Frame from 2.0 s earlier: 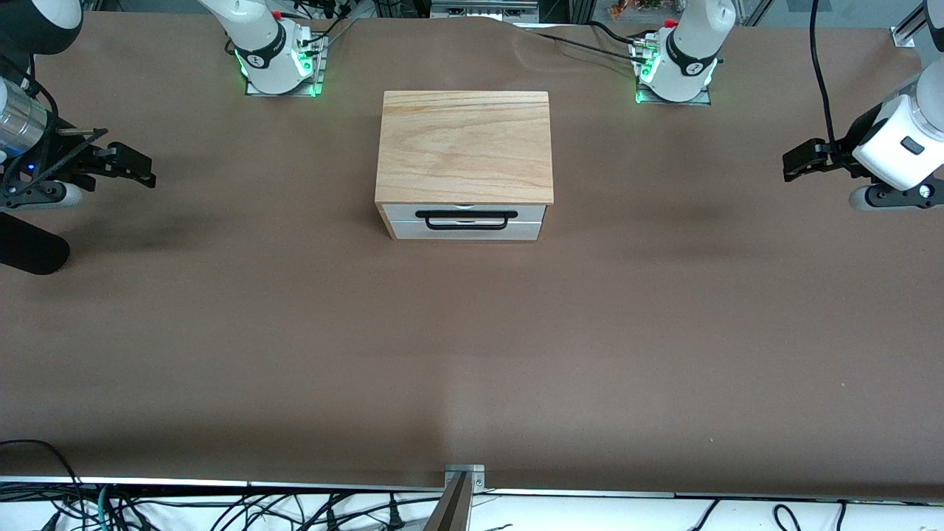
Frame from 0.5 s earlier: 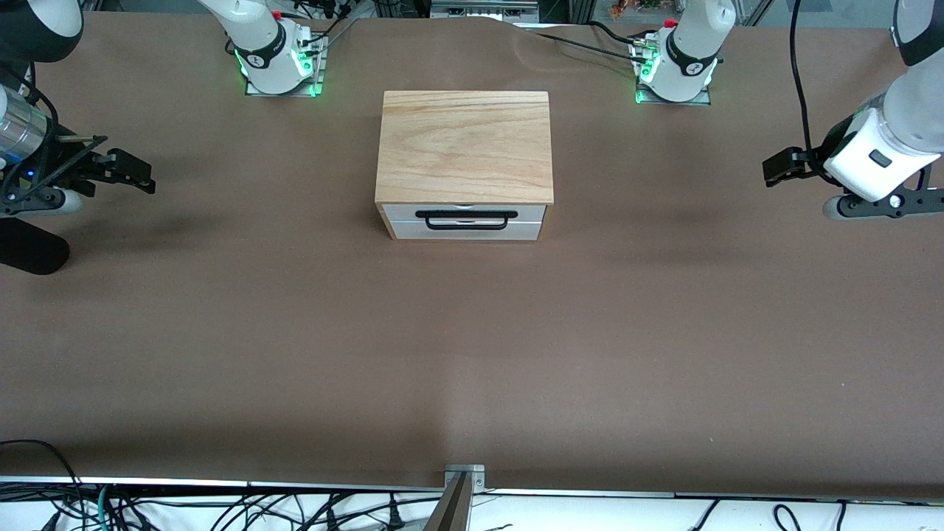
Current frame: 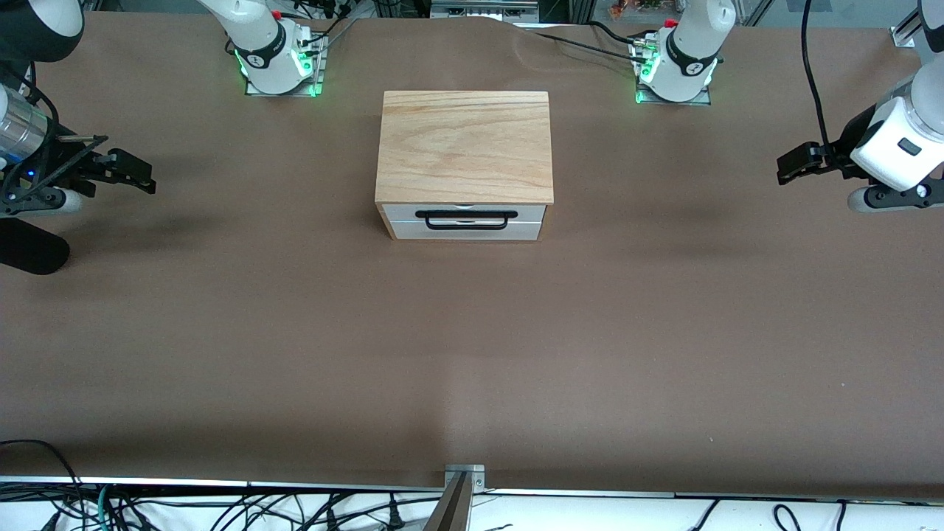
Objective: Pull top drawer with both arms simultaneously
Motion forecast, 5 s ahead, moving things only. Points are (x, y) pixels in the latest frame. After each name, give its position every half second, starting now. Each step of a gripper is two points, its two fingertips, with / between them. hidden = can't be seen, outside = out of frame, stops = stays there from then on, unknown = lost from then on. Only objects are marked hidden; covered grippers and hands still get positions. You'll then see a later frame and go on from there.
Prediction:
robot's left gripper: (781, 177)/(839, 172) (771, 176)/(828, 173) (710, 233)/(754, 231) (642, 235)/(668, 242) (596, 230)/(603, 243) (557, 226)/(552, 245) (527, 222)/(522, 239) (514, 220)/(509, 234) (498, 220)/(496, 231) stops
robot's right gripper: (96, 192)/(151, 189) (98, 193)/(152, 190) (134, 185)/(182, 180) (238, 212)/(265, 201) (332, 242)/(342, 228) (393, 243)/(395, 226) (417, 228)/(418, 212) (425, 225)/(426, 211) (437, 222)/(437, 211) (439, 221)/(439, 214) (440, 225)/(440, 219)

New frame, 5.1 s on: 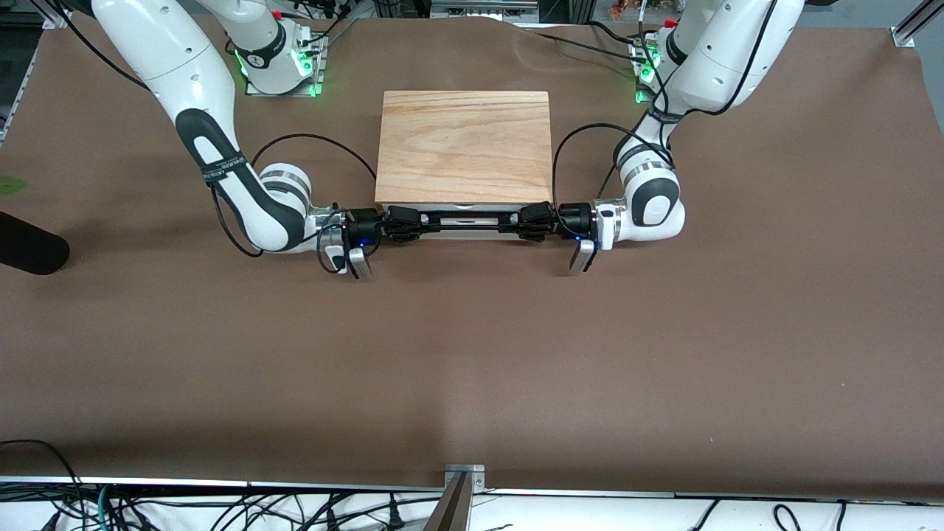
white-fronted wooden drawer with black handle: (465, 165) (465, 165) (465, 167) (465, 177) (465, 198) (465, 216) (465, 230) stops
robot's left gripper: (498, 222)/(498, 228) (498, 222)/(498, 226) (499, 223)/(499, 227) (500, 234)/(499, 237) (500, 256)/(500, 259) (501, 276)/(500, 278) (501, 288)/(501, 290) (502, 295)/(502, 297) (506, 299)/(506, 301) (524, 310)/(522, 314) (540, 296)/(537, 302)
robot's right gripper: (441, 225)/(441, 219) (442, 222)/(442, 219) (442, 224)/(442, 220) (442, 234)/(442, 231) (442, 257)/(442, 253) (441, 276)/(441, 273) (441, 288)/(441, 286) (436, 296)/(435, 293) (415, 308)/(413, 295) (412, 308)/(411, 294) (352, 302)/(366, 285)

